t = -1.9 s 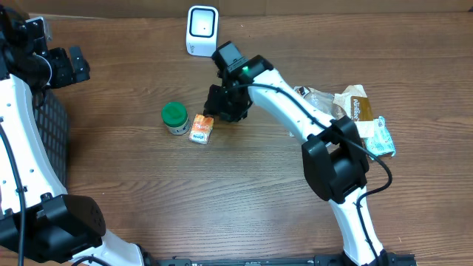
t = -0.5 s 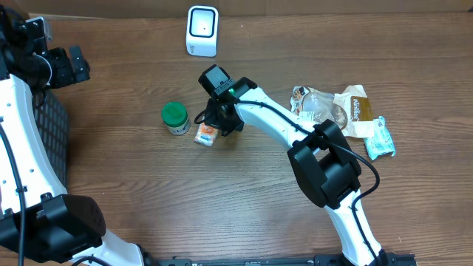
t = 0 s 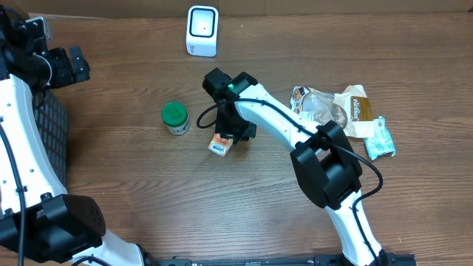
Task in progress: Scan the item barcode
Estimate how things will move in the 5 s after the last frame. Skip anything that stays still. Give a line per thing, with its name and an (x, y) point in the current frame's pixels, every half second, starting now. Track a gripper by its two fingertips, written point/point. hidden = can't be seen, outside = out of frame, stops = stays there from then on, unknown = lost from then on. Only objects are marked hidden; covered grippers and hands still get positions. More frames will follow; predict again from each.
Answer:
orange tissue pack: (222, 143) (234, 144) (241, 146) (241, 145) (241, 141) (243, 135) (243, 135) (242, 135) (229, 116) (233, 91) (235, 93)
robot's right gripper: (231, 138)/(239, 139) (253, 146)/(262, 145) (226, 139)/(231, 136) (236, 169)/(238, 168) (220, 139)/(226, 137) (242, 110)/(249, 111) (250, 134)/(261, 137) (247, 145)/(252, 147) (229, 132)/(229, 132) (240, 104)/(240, 104) (245, 101)/(245, 101)

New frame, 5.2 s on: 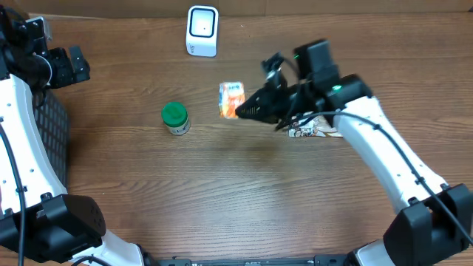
orange tissue pack: (231, 100) (251, 77) hidden (209, 28) (211, 26) hidden (236, 52) (296, 112) (321, 149) stops
robot's right gripper: (239, 115)/(239, 115) (255, 38)/(255, 38) (220, 13)/(220, 13) (219, 23)/(219, 23) (219, 21)/(219, 21) (217, 24)/(217, 24) (258, 69)/(258, 69) (308, 122)/(309, 122) (289, 113)/(320, 119) (200, 94)/(224, 83) (165, 116)/(191, 95)

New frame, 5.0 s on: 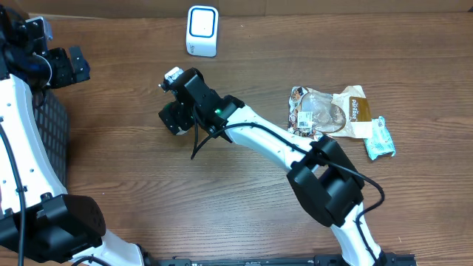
white jar with green lid: (175, 118) (172, 119) (172, 120) (172, 120) (172, 120) hidden hidden hidden (250, 106) stops
robot's right gripper: (165, 116)/(191, 95) (162, 119)/(186, 97) (158, 113)/(183, 90) (156, 126)/(179, 103) (162, 127)/(177, 111) (187, 111)/(205, 101) (245, 96)/(264, 103) (234, 98)/(267, 105) (226, 107)/(258, 97) (232, 102)/(265, 93) (232, 101)/(263, 88)

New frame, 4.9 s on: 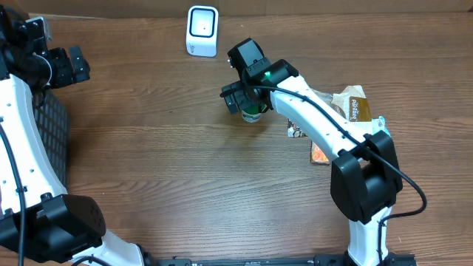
white jar with green lid: (252, 106) (254, 105) (240, 112) (209, 109) (199, 89) (189, 75) (212, 31) (211, 13) (208, 14) (205, 17) (207, 19)
robot's right gripper: (232, 101)/(264, 88) (244, 104)/(268, 94) (240, 109)/(257, 103) (208, 108)/(215, 95) (200, 83)/(206, 73) (195, 68)/(196, 62) (212, 56)/(231, 53) (191, 22)/(203, 3) (205, 20)/(209, 3) (203, 30)/(200, 14) (197, 25)/(196, 8)

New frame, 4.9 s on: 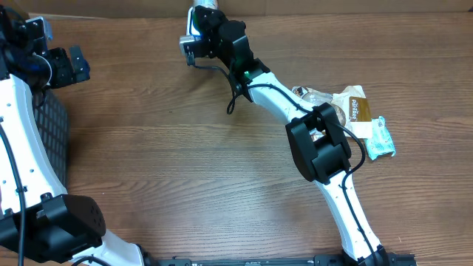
white jar with green lid: (205, 14) (217, 38) (230, 61) (248, 86) (286, 116) (307, 136) (304, 139) (301, 142) stops
beige and brown snack pouch: (330, 112) (330, 112) (330, 112) (332, 111) (338, 111) (342, 111) stops
robot's right gripper: (201, 26)/(198, 10) (193, 10)/outside (191, 20)/(211, 4) (243, 88)/(262, 80) (284, 123)/(303, 118) (293, 122)/(322, 117) (311, 97)/(355, 90) (348, 132)/(400, 120) (365, 91)/(416, 89) (335, 146)/(374, 140) (329, 153)/(366, 145)

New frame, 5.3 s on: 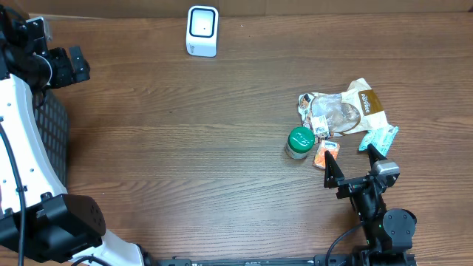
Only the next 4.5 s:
robot's left gripper: (49, 80)/(89, 67) (50, 79)/(90, 67) (101, 58)/(148, 60) (119, 96)/(166, 108) (123, 141)/(167, 150) (131, 150)/(171, 160) stops

